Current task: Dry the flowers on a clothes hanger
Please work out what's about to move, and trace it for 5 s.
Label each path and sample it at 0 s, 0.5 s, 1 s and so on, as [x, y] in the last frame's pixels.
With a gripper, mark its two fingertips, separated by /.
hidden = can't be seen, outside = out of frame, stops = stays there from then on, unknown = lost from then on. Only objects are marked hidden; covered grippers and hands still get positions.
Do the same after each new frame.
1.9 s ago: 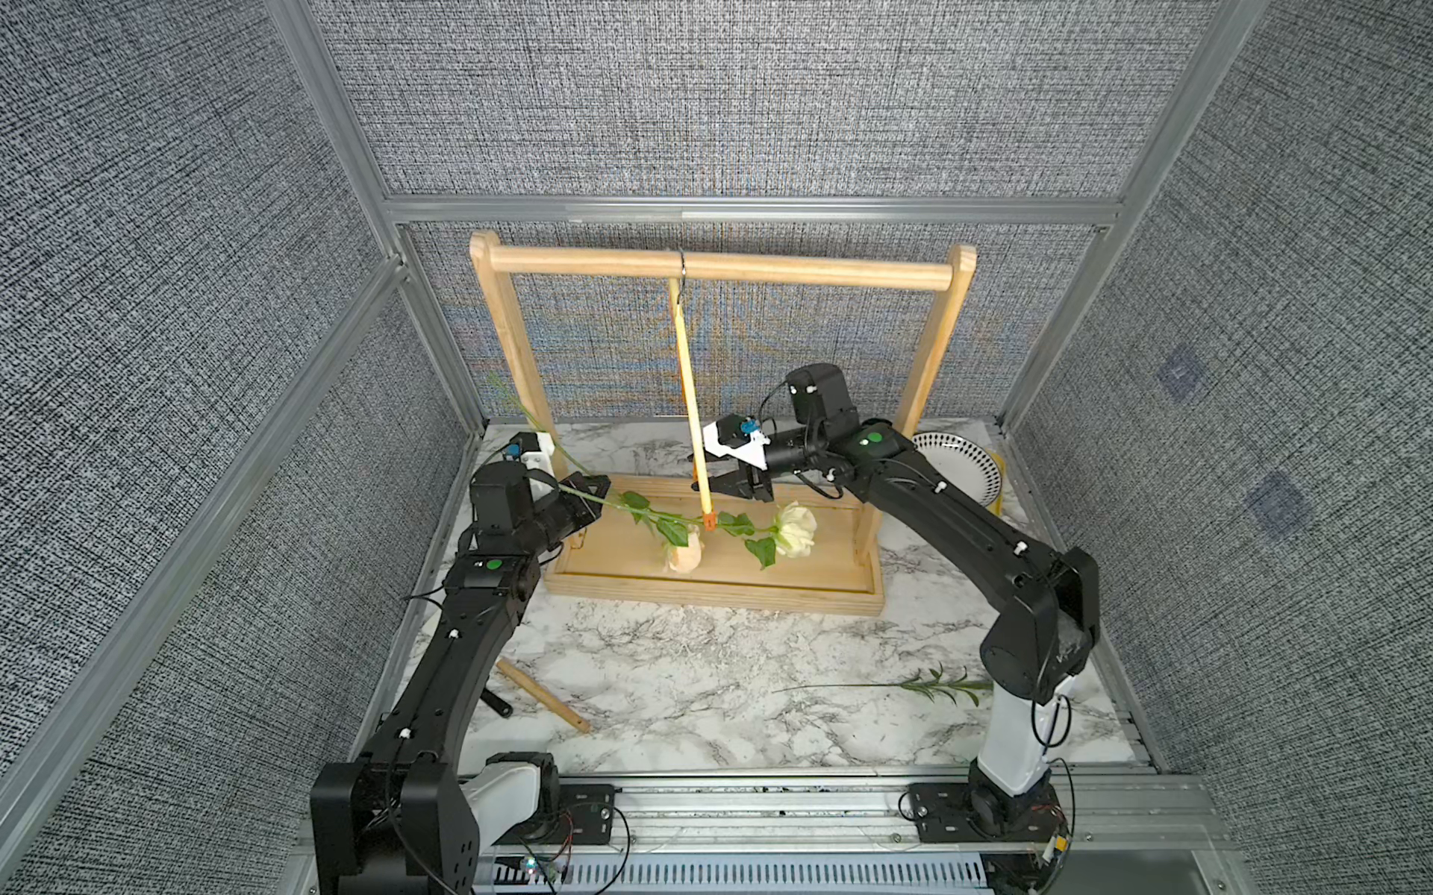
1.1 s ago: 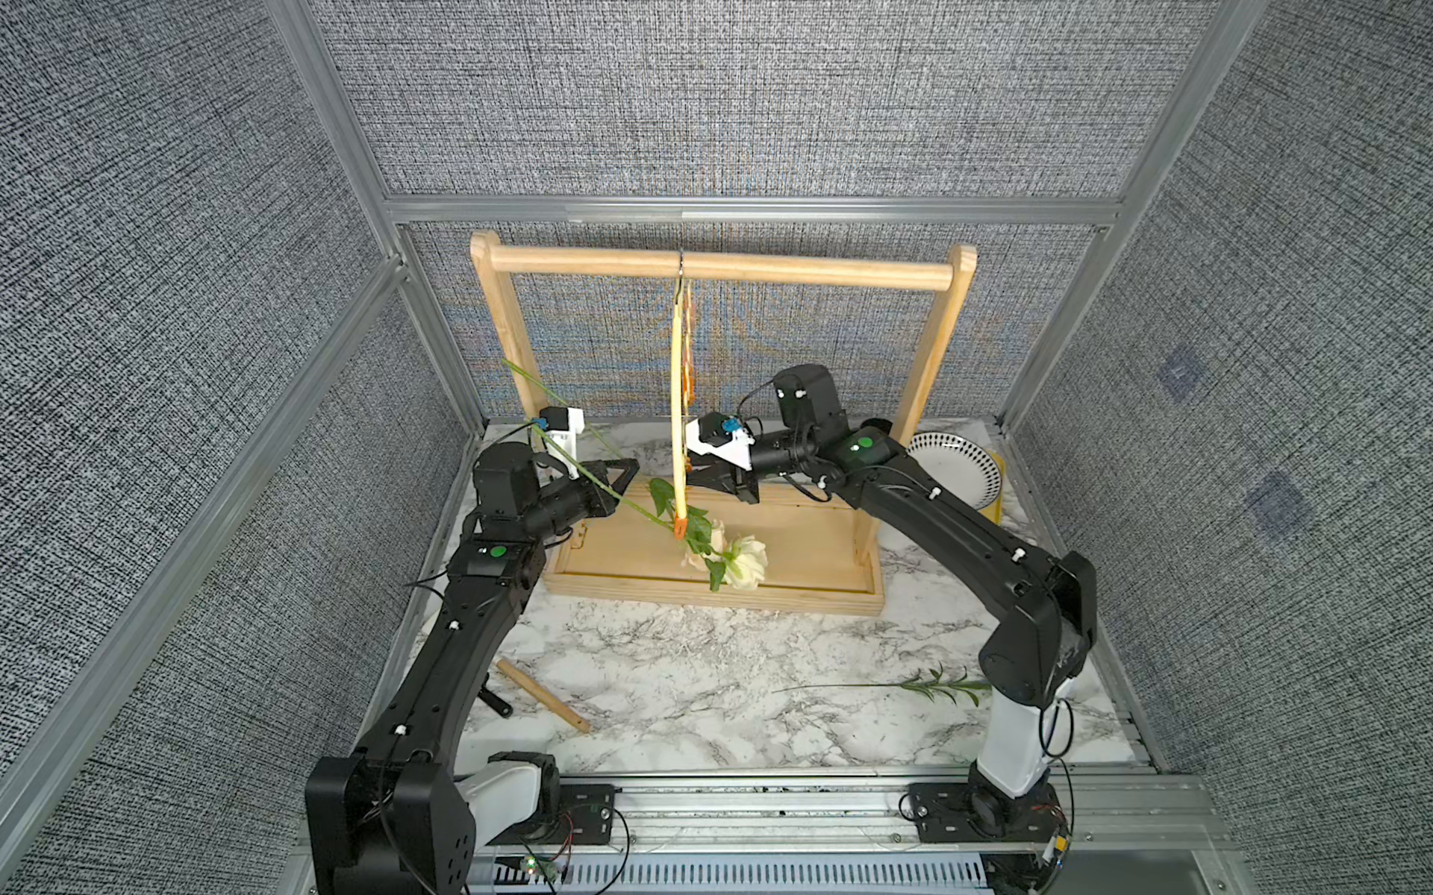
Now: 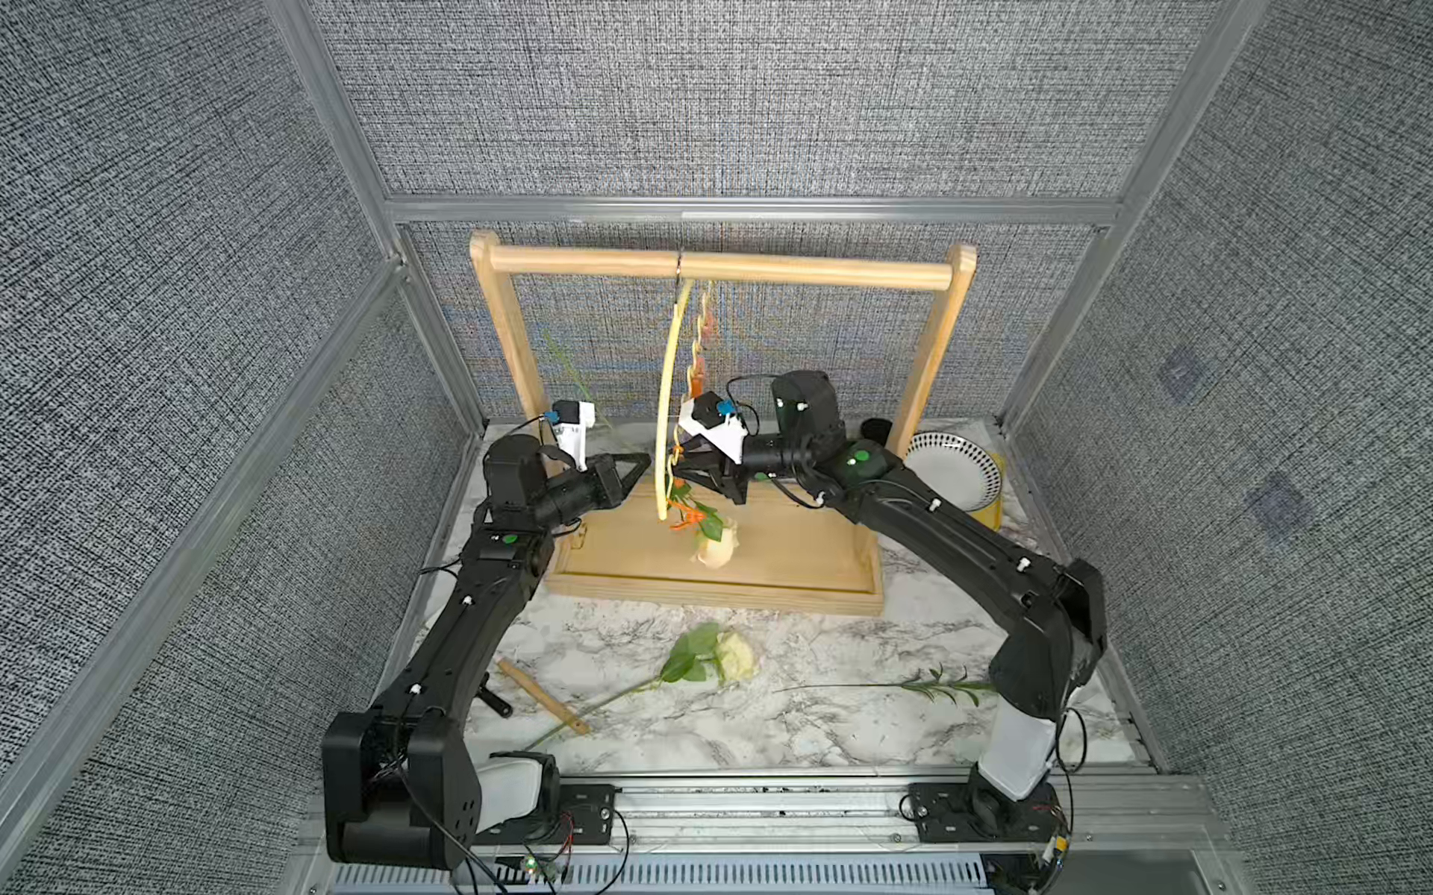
yellow clothes hanger with clips: [678, 396] [674, 394] [681, 389] [686, 388] [692, 387] [691, 388] [694, 389] [702, 385] stops

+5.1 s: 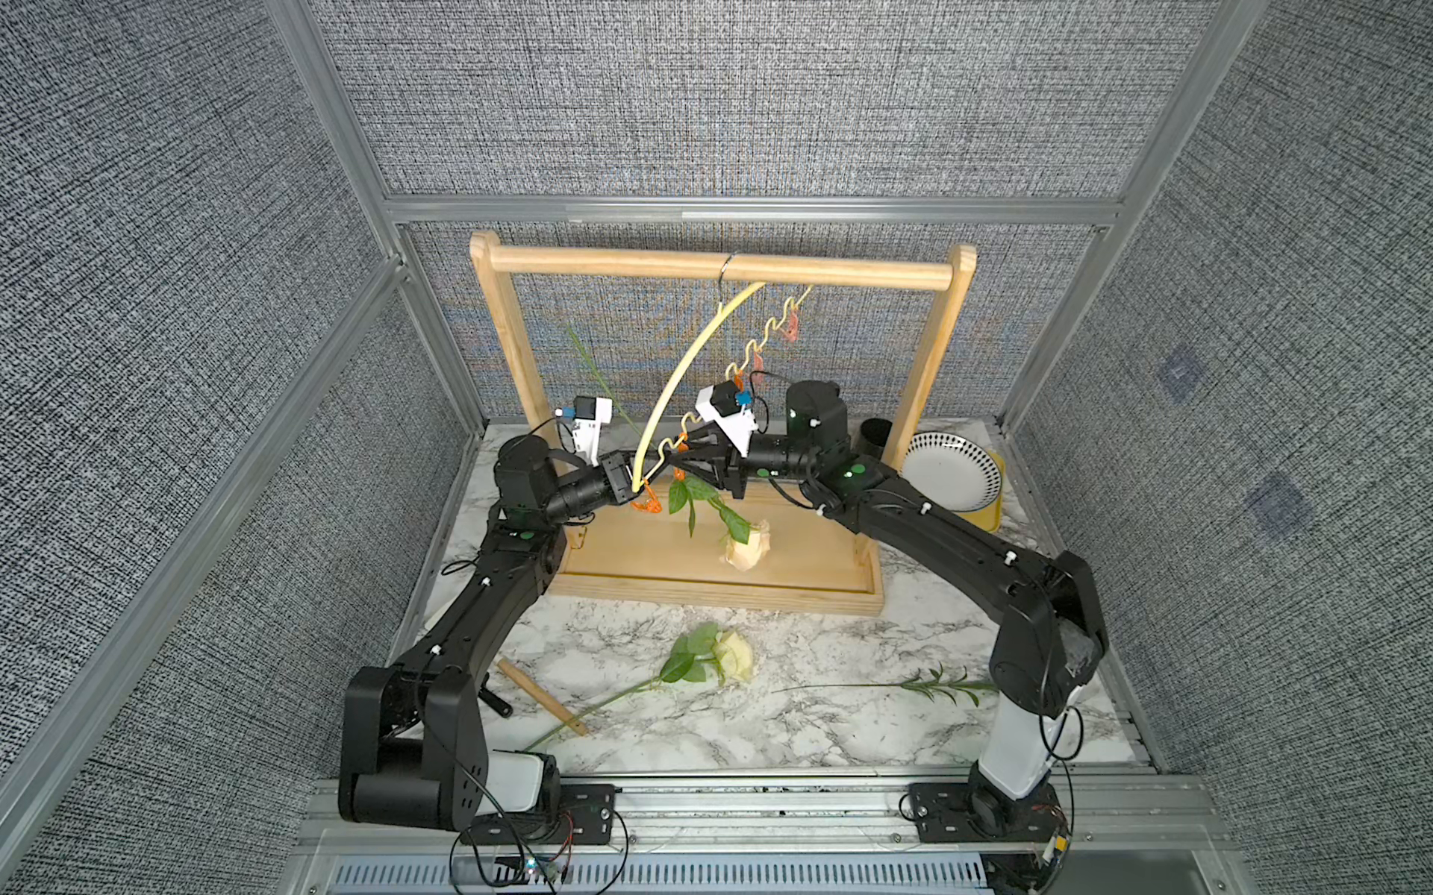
white rose: [665, 678] [665, 678] [665, 678] [665, 678] [665, 678] [665, 678] [665, 678] [668, 672] [672, 662] [677, 653] [690, 616]
robot's left gripper: [669, 456]/[670, 456] [663, 459]/[674, 457] [643, 458]/[666, 454] [617, 464]/[648, 457] [559, 491]/[603, 471] [482, 560]/[533, 518] [466, 609]/[509, 557] [473, 618]/[516, 566] [474, 615]/[517, 565] [494, 561]/[536, 516] [521, 517]/[557, 481]
robot's right gripper: [671, 457]/[677, 441] [673, 459]/[681, 436] [685, 469]/[695, 441] [710, 491]/[722, 459] [748, 557]/[755, 518] [730, 688]/[719, 644] [700, 693]/[689, 654] [687, 679]/[682, 653] [692, 674]/[691, 668] [711, 667]/[711, 662] [726, 627]/[728, 623]

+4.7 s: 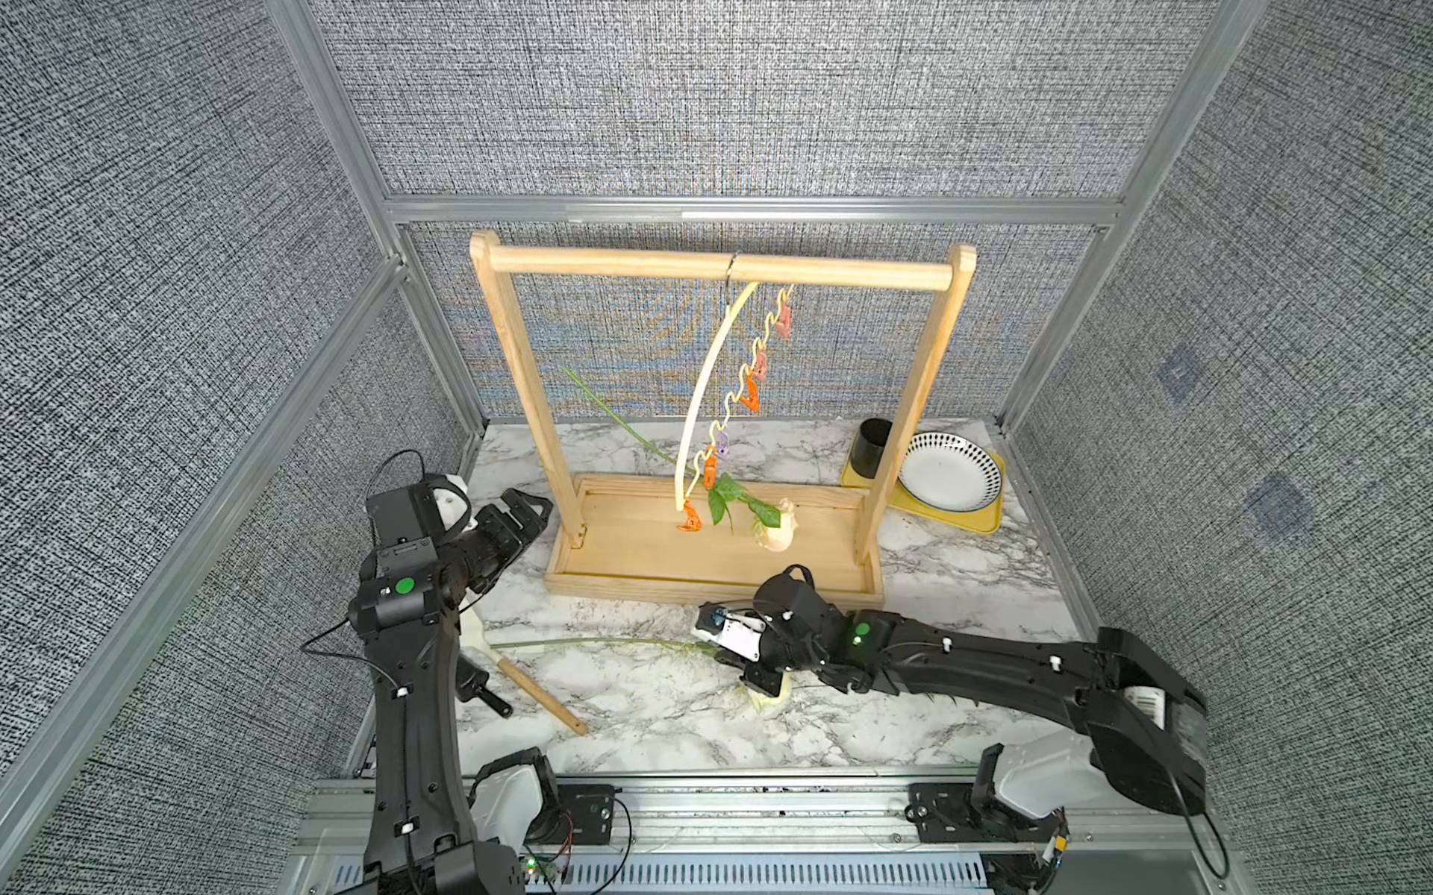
white rose: [678, 649] [697, 595] [694, 568] [685, 566] [681, 563] [677, 558] [679, 547] [685, 537] [692, 530] stops
robot's left gripper: [512, 546]/[549, 503] [529, 508]/[567, 478] [585, 529]/[617, 519] [627, 525]/[647, 525] [640, 516]/[643, 516] [628, 508]/[631, 509] [635, 501]/[638, 502] [642, 492]/[645, 492] [649, 489]/[651, 489] [650, 486]/[653, 486] [663, 481]/[665, 480]
robot's right gripper: [718, 658]/[719, 653] [724, 619]/[726, 615] [725, 603]/[728, 600] [708, 597]/[711, 592] [703, 600]/[706, 595] [709, 608]/[724, 576] [696, 560]/[718, 521] [674, 535]/[694, 499] [672, 517]/[681, 502] stops

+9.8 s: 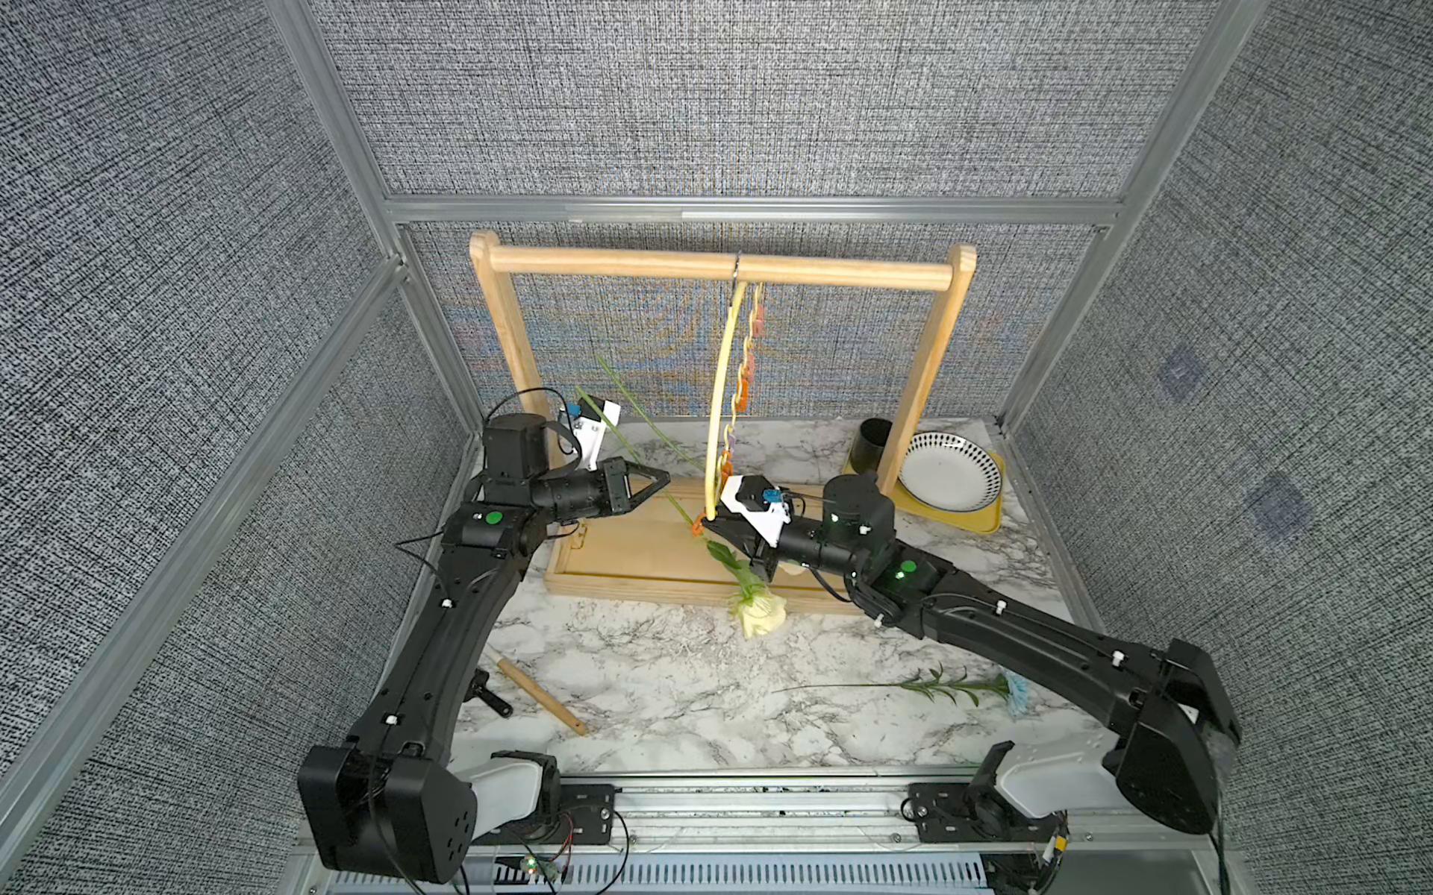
white rose: [703, 535] [703, 537] [703, 537] [704, 537] [705, 537] [705, 537] [694, 520] [686, 544] [686, 557] [698, 565] [706, 569]
robot's left gripper: [666, 477]/[668, 477] [668, 480]/[670, 479] [668, 480]/[670, 479] [668, 480]/[670, 479] [668, 480]/[670, 480] [666, 481]/[672, 480] [661, 481]/[675, 478] [644, 489]/[668, 484] [648, 499]/[663, 495] [656, 513]/[667, 510] [663, 514]/[665, 513]
robot's right gripper: [702, 521]/[705, 515] [703, 522]/[706, 515] [703, 526]/[707, 515] [702, 532]/[709, 512] [704, 538]/[716, 510] [707, 541]/[720, 509] [714, 539]/[727, 508] [736, 533]/[751, 502] [720, 570]/[729, 535] [706, 554]/[717, 517] [699, 536]/[706, 514]

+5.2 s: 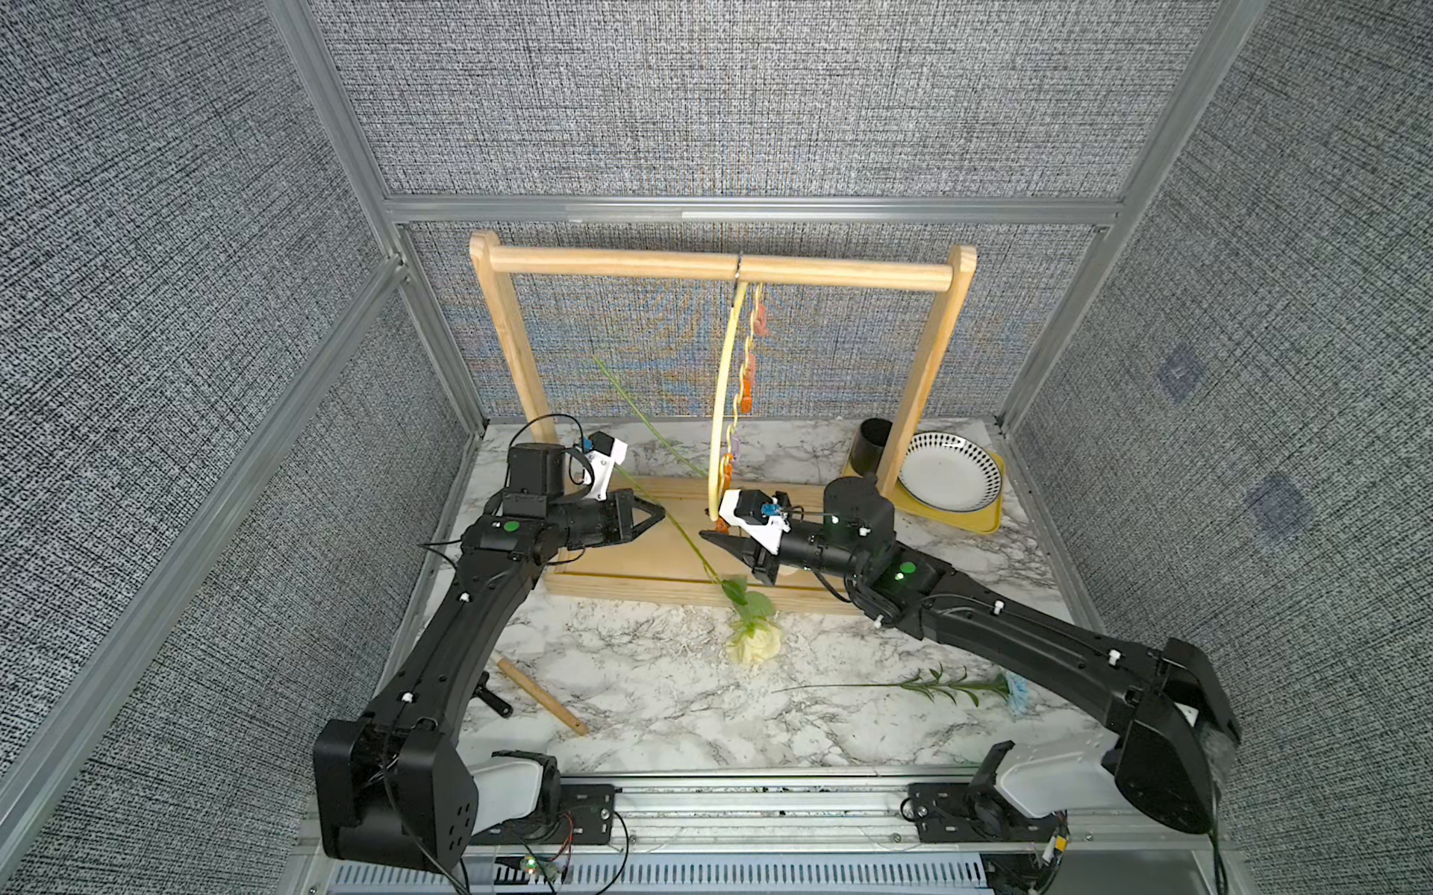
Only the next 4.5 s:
white rose: [710, 571] [703, 573] [694, 600] [697, 603] [698, 607] [695, 605] [692, 584] [703, 560] [710, 545] [714, 539]
robot's left gripper: [662, 513]/[663, 513] [660, 497]/[662, 497] [634, 540]/[665, 527] [627, 568]/[658, 543] [641, 571]/[666, 550] [653, 557]/[654, 556] [649, 525]/[651, 522] [660, 503]/[662, 500] [665, 488]/[667, 485] [668, 481]/[670, 478]

